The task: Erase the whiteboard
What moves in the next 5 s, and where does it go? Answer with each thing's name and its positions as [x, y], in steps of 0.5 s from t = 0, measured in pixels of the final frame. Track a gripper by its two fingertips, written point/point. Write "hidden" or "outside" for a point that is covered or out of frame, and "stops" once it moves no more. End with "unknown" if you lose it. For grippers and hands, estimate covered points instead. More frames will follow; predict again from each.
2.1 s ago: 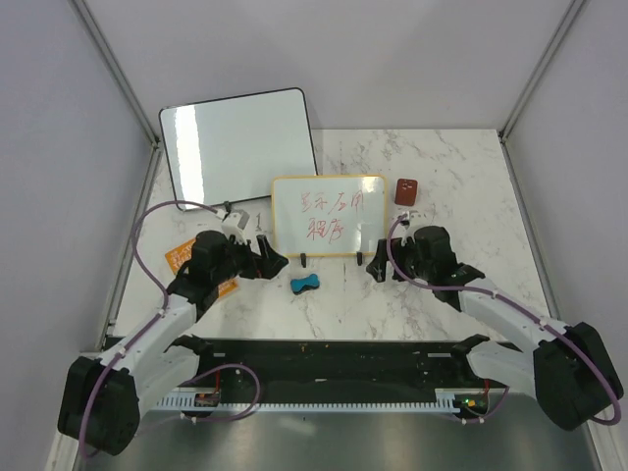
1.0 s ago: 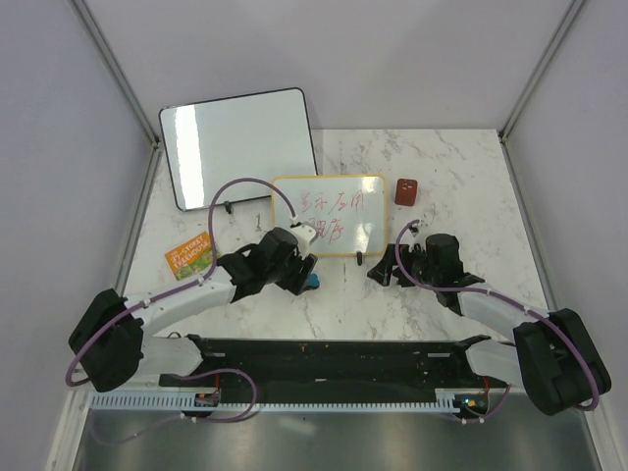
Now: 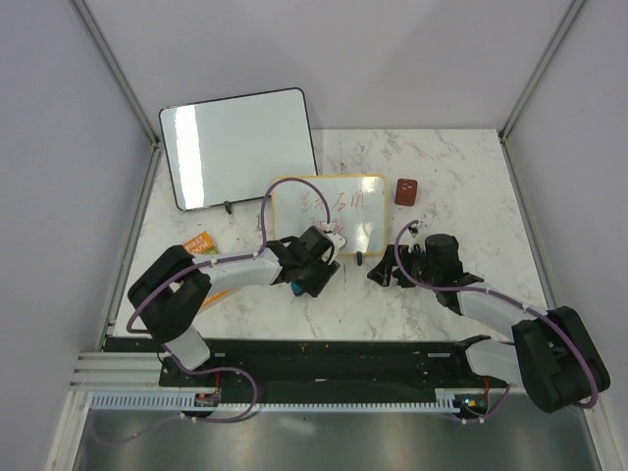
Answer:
robot's left gripper: [306, 278]/[320, 290] [306, 281]/[315, 289] [304, 277]/[313, 285] [300, 261]/[311, 267] [286, 241]/[298, 246] [285, 245]/[297, 251] [282, 228]/[294, 233] [286, 203]/[298, 206] [299, 207]/[310, 210] [301, 194]/[313, 196] [296, 192]/[308, 194]
robot's right gripper: [368, 274]/[391, 273] [368, 274]/[391, 273] [369, 273]/[392, 273] [375, 262]/[398, 261] [381, 216]/[403, 218] [375, 175]/[394, 177] [380, 173]/[391, 178] [378, 174]/[388, 177] [372, 179]/[378, 181] [372, 183]/[374, 184] [371, 184]/[371, 184]

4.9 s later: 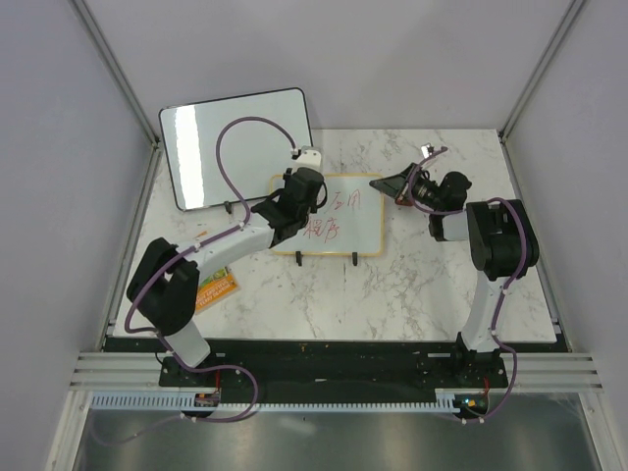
robot's left gripper: [297, 192]/[309, 194] [292, 189]/[304, 190] [301, 192]/[312, 194] [353, 198]/[363, 202] [359, 205]/[369, 208] [295, 188]/[306, 187] [283, 182]/[294, 181] [334, 187]/[344, 189] [364, 189]/[375, 192] [348, 212]/[358, 215] [299, 211]/[309, 210]

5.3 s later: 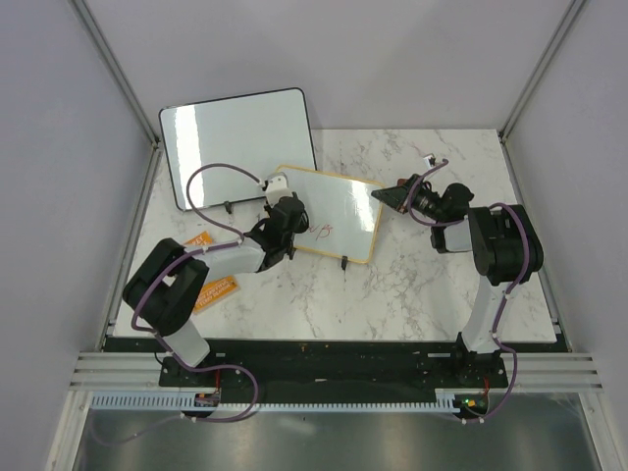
small yellow-framed whiteboard: [325, 214] [326, 213] [328, 211] [328, 208] [328, 204] stops
robot's left gripper: [290, 213]/[300, 210] [292, 214]/[302, 212] [338, 217]/[348, 218] [356, 239]/[365, 242] [310, 219]/[319, 218] [290, 220]/[299, 217] [320, 223]/[330, 223] [273, 178]/[282, 176] [262, 222]/[271, 218] [266, 262]/[276, 259] [255, 266]/[284, 257]

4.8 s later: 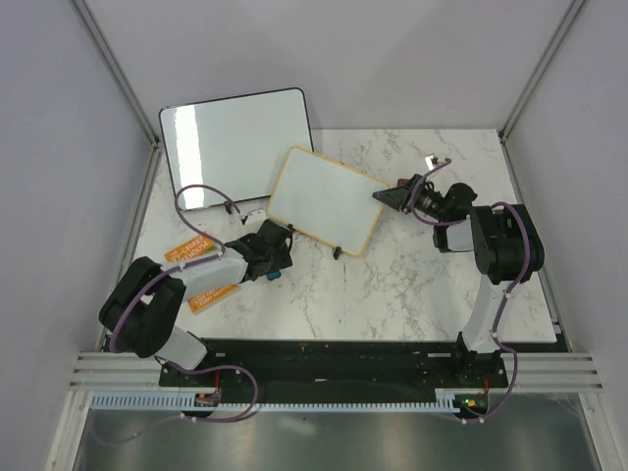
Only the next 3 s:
small yellow-framed whiteboard: [329, 201] [329, 201] [329, 201] [329, 201] [333, 201] [340, 200] [342, 199]
robot's left gripper: [258, 267]/[283, 259] [266, 243]/[267, 243] [273, 225]/[273, 225] [280, 227]/[280, 227] [285, 226]/[285, 226] [307, 240]/[307, 240] [280, 231]/[308, 226]
robot's right gripper: [373, 195]/[377, 194] [374, 193]/[380, 192] [378, 191]/[388, 189] [381, 191]/[393, 189] [382, 189]/[394, 185] [390, 186]/[402, 183] [393, 184]/[409, 182]

